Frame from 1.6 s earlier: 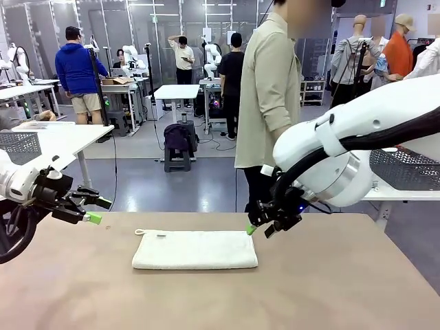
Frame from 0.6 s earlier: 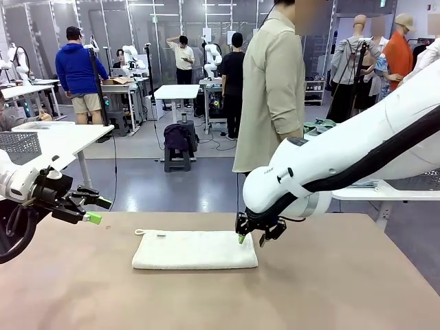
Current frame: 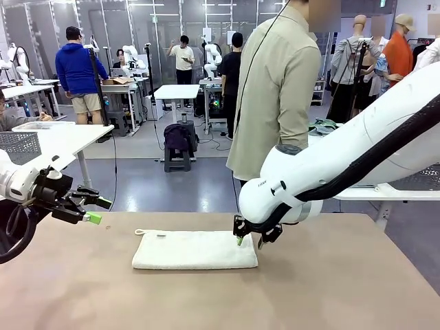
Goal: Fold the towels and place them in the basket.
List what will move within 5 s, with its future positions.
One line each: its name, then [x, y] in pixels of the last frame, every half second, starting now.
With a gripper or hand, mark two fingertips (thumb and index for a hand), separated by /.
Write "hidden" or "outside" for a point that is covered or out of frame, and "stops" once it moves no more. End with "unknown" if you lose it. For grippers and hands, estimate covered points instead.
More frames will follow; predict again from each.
white towel: [195, 250] [195, 250] [195, 250] [197, 250] [209, 250] [217, 250] [210, 245] [199, 247] [192, 250] stops
green towel: [313, 127] [312, 127] [310, 127] [309, 124] [310, 111] [310, 102] hidden hidden hidden hidden hidden
hand on the left: outside outside outside outside [305, 142]/[302, 148] [320, 118]/[318, 124] [317, 101]/[317, 107] outside outside outside outside
hand on the right: outside outside outside outside [303, 86]/[307, 87] [313, 78]/[318, 78] [311, 92]/[316, 96] [307, 88]/[311, 90] outside outside outside
robot's right gripper: [259, 248]/[240, 244] [255, 251]/[240, 247] [249, 251]/[245, 250] [248, 250]/[247, 250] [257, 248]/[256, 248] [268, 242]/[267, 242] [251, 213]/[250, 213] [206, 222]/[205, 222] [177, 230]/[176, 230] [177, 233]/[173, 233] [179, 235]/[163, 234]

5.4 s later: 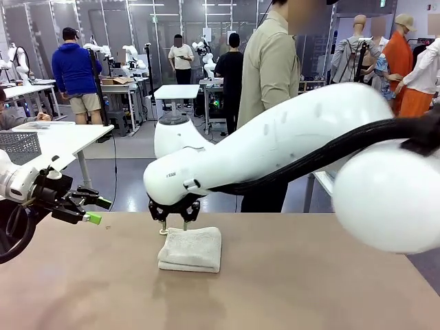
robot's right gripper: [183, 228]/[165, 227] [225, 221]/[200, 218] [239, 225]/[214, 221] [239, 225]/[213, 222] [239, 225]/[213, 221] [237, 227]/[212, 223] [232, 240]/[208, 235] [229, 251]/[206, 246] [230, 252]/[208, 246] [224, 252]/[213, 250] [217, 253]/[213, 252]

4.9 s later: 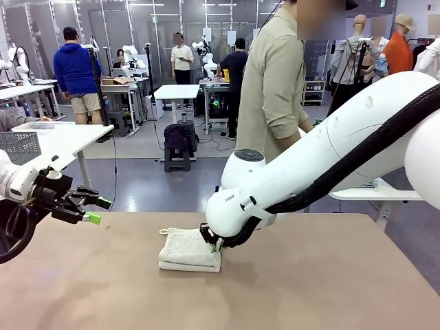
white towel: [190, 250] [189, 250] [215, 249] [263, 240] [298, 233] [323, 231] [330, 230] stops
green towel with white loop: [325, 126] [325, 126] [325, 126] [325, 126] [325, 126] [325, 126] [325, 126] [325, 126] [325, 118] [332, 107] [283, 131]
hand on the left: outside outside outside outside outside [273, 186]/[277, 193] [292, 181]/[297, 187] [288, 181]/[292, 186] [282, 179]/[285, 184] [310, 135]/[309, 143] [264, 137]/[261, 145]
hand on the right: outside outside outside outside outside [313, 139]/[319, 142] [312, 131]/[317, 132] [311, 123]/[316, 123] [320, 105]/[323, 108] [325, 78]/[330, 78] [290, 92]/[296, 94]
robot's right gripper: [217, 252]/[215, 252] [214, 252]/[213, 251] [235, 247]/[234, 247] [290, 238]/[289, 238] [320, 230]/[320, 230] [348, 228]/[348, 228] [354, 227]/[350, 226] [360, 223]/[347, 221] [361, 213]/[346, 212] [364, 218]/[345, 216] [363, 221]/[342, 219]

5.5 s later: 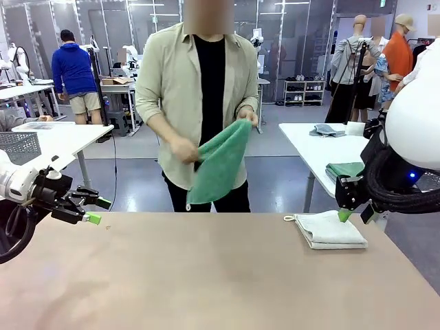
green towel with white loop: [219, 164] [202, 191] [203, 170] [203, 283] [200, 275] stops
hand on the left: [197, 152]/[195, 159] [166, 162]/[168, 168] [146, 129]/[145, 138] [157, 226]/[155, 238] [161, 225]/[159, 236] [163, 216]/[160, 227] [162, 188]/[160, 194] [173, 202]/[170, 208] [215, 193]/[212, 200] outside outside
hand on the right: [244, 118]/[252, 122] [230, 155]/[230, 165] [260, 126]/[252, 133] [260, 226]/[258, 241] [253, 224]/[252, 236] [253, 212]/[252, 223] [255, 177]/[258, 183] [258, 176]/[261, 182] outside outside outside
robot's left gripper: [100, 221]/[110, 206] [100, 221]/[110, 206] [100, 221]/[110, 206] [100, 221]/[110, 206] [100, 221]/[110, 206] [100, 221]/[110, 206] [100, 220]/[110, 205] [112, 205]/[121, 187] [129, 225]/[136, 202] [134, 246]/[141, 221] [140, 260]/[149, 234]
robot's right gripper: [363, 221]/[343, 219] [363, 221]/[343, 219] [363, 221]/[343, 219] [363, 221]/[343, 219] [363, 221]/[343, 219] [363, 221]/[343, 219] [361, 219]/[341, 219] [328, 174]/[305, 192] [264, 180]/[258, 212] [257, 223]/[260, 256] [256, 240]/[262, 271]

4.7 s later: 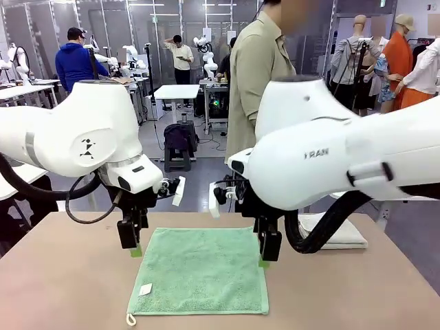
gray towel: hidden hidden hidden hidden [311, 126] [307, 140] [305, 148] [312, 141] [343, 125] [347, 128] [331, 144]
hand on the left: outside outside outside outside [327, 129]/[323, 139] [318, 136]/[314, 144] [311, 143]/[306, 149] [338, 132]/[334, 139] [358, 119]/[355, 127] [346, 127]/[341, 136] [316, 148]/[311, 156]
hand on the right: outside outside outside [314, 104]/[317, 107] [309, 109]/[312, 113] outside outside outside [333, 98]/[338, 100] outside outside
robot's left gripper: [138, 254]/[146, 228] [139, 262]/[149, 235] [139, 264]/[149, 237] [139, 264]/[149, 237] [127, 282]/[139, 252] [123, 310]/[136, 276] [129, 322]/[141, 288] [132, 326]/[142, 291] [134, 324]/[143, 290] [134, 324]/[143, 292] [133, 321]/[140, 296]
robot's right gripper: [258, 235]/[263, 267] [256, 237]/[261, 268] [257, 234]/[262, 264] [256, 234]/[262, 264] [256, 251]/[260, 283] [260, 270]/[261, 304] [261, 276]/[262, 310] [259, 286]/[260, 319] [258, 291]/[259, 326] [260, 296]/[261, 329] [260, 298]/[262, 325]

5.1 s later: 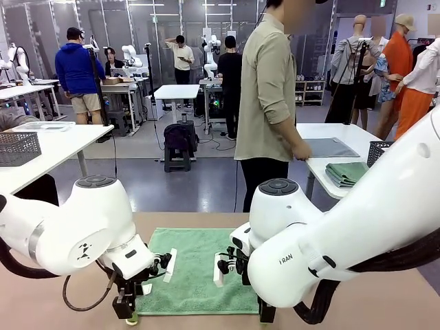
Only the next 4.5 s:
green towel with white loop: [200, 272] [200, 272] [201, 273] [201, 272] [202, 271] [202, 266] [203, 259] [203, 253] [204, 246] [204, 239]
gray towel: [327, 147] [318, 146] [318, 144] [320, 145] [320, 146] [318, 146] [321, 143] [323, 141] hidden hidden
hand on the left: [310, 153]/[305, 159] [314, 144]/[310, 151] [342, 138]/[338, 145] [349, 144]/[344, 151] [350, 149]/[345, 157] [348, 152]/[343, 159] outside outside outside outside
hand on the right: outside outside outside [309, 131]/[313, 133] [309, 132]/[314, 135] outside outside [331, 134]/[338, 137] outside outside
robot's left gripper: [134, 320]/[140, 298] [137, 315]/[141, 301] [138, 307]/[139, 306] [137, 307]/[138, 304] [138, 307]/[138, 304] [140, 292]/[141, 289] [141, 268]/[142, 265] [143, 250]/[143, 248] [146, 229]/[147, 227] [149, 219]/[149, 217]
robot's right gripper: [260, 300]/[262, 324] [261, 305]/[262, 318] [261, 308]/[261, 309] [262, 308]/[262, 310] [262, 308]/[262, 310] [262, 294]/[262, 296] [261, 273]/[262, 275] [261, 254]/[262, 256] [259, 234]/[260, 236] [259, 221]/[259, 222]

